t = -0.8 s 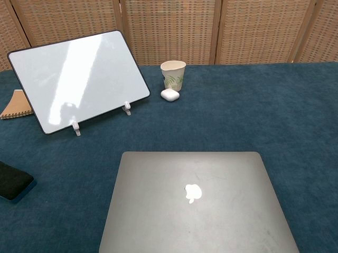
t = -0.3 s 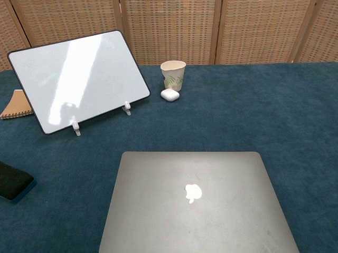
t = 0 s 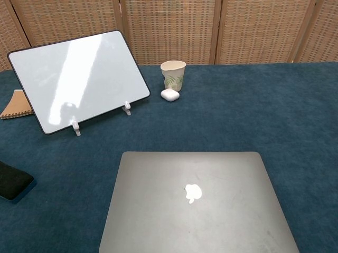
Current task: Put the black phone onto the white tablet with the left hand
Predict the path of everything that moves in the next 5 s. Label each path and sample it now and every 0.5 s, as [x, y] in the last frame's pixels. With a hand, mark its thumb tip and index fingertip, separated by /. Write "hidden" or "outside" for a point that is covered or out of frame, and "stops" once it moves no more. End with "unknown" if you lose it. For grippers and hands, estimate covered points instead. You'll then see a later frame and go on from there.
black phone: [8, 180] [8, 180] [6, 181] [5, 169] [20, 125] [53, 89] [74, 80] [80, 79] stops
left robot hand: outside outside [0, 195]/[21, 165] [1, 185]/[14, 158] [15, 143]/[31, 118] [50, 105]/[66, 85] [72, 93]/[86, 77] [78, 93]/[93, 77] [79, 95]/[101, 73] [83, 93]/[121, 55] [63, 72]/[96, 13]

